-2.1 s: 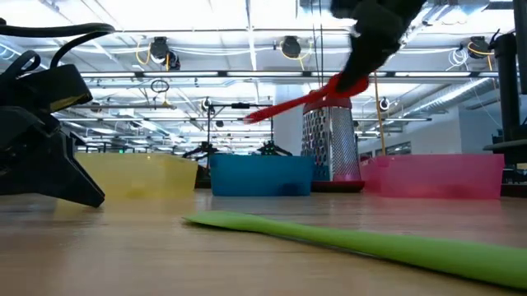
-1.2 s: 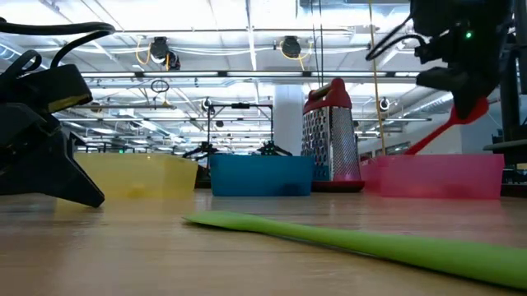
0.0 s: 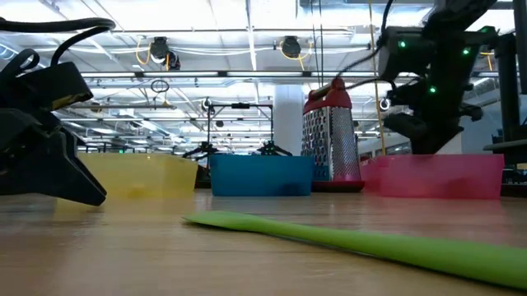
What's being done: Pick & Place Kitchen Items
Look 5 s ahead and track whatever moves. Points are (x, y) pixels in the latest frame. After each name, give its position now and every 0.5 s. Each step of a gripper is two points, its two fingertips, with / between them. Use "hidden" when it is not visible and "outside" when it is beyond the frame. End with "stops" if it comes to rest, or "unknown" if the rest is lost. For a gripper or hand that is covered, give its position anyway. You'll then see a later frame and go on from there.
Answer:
green silicone spatula: (375, 243) (375, 243) (375, 243) (375, 243) (375, 243) (380, 240) (381, 235) (380, 225) (378, 213) (381, 197) (389, 179)
robot's left gripper: (103, 193)/(100, 198) (135, 157)/(123, 160) (183, 136)/(159, 132) (194, 121)/(162, 117) (210, 175)/(168, 176) (229, 217)/(193, 227) (236, 204)/(225, 207) (237, 193)/(234, 194) (226, 178)/(223, 178) (242, 171)/(241, 172) (261, 154)/(261, 154)
robot's right gripper: (415, 167)/(423, 164) (336, 127)/(342, 130) (322, 65)/(323, 79) (328, 24)/(319, 54) outside (339, 196)/(352, 227) (362, 252)/(373, 264) (345, 249)/(354, 256) (266, 125)/(273, 143) (319, 145)/(323, 153) (336, 193)/(341, 196)

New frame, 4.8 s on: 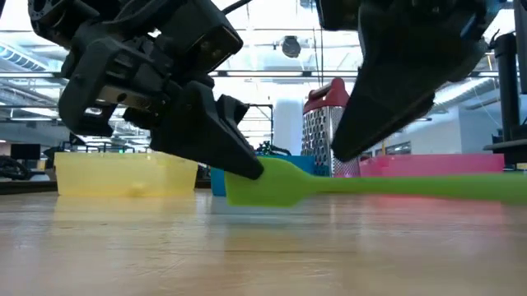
green silicone spatula: (387, 184) (393, 171) (395, 171) (396, 173) (395, 140) (392, 56) (445, 121) hidden hidden hidden hidden
robot's left gripper: (253, 166)/(251, 166) (267, 154)/(266, 154) (269, 155)/(263, 156) (261, 168)/(255, 171) (236, 117)/(232, 116) (205, 112)/(200, 109) (197, 101)/(190, 97) (199, 100)/(193, 96) (203, 103)/(195, 101) (187, 99)/(182, 96) (144, 45)/(142, 39)
robot's right gripper: (322, 160)/(327, 168) (332, 213)/(335, 214) (335, 220)/(335, 220) (337, 220)/(337, 220) (347, 191)/(347, 191) (358, 84)/(358, 84) (426, 140)/(426, 140) (416, 168)/(416, 168) (415, 180)/(423, 179) (387, 172)/(393, 173) (361, 98)/(361, 99)

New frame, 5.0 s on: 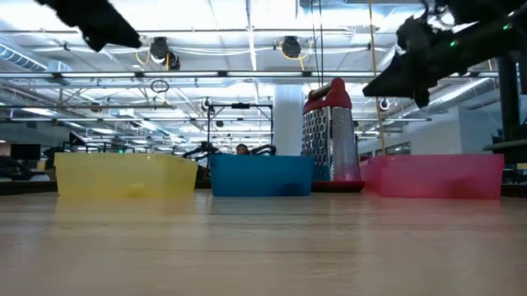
robot's left gripper: (144, 45)/(142, 39) (115, 53)/(109, 48) (108, 47)/(101, 44) (103, 44)/(93, 41) (116, 57)/(109, 54) stops
robot's right gripper: (361, 98)/(361, 99) (389, 74)/(389, 74) (415, 67)/(415, 67) (430, 82)/(430, 82) (442, 80)/(442, 81) (441, 65)/(440, 65) (440, 55)/(439, 55) stops

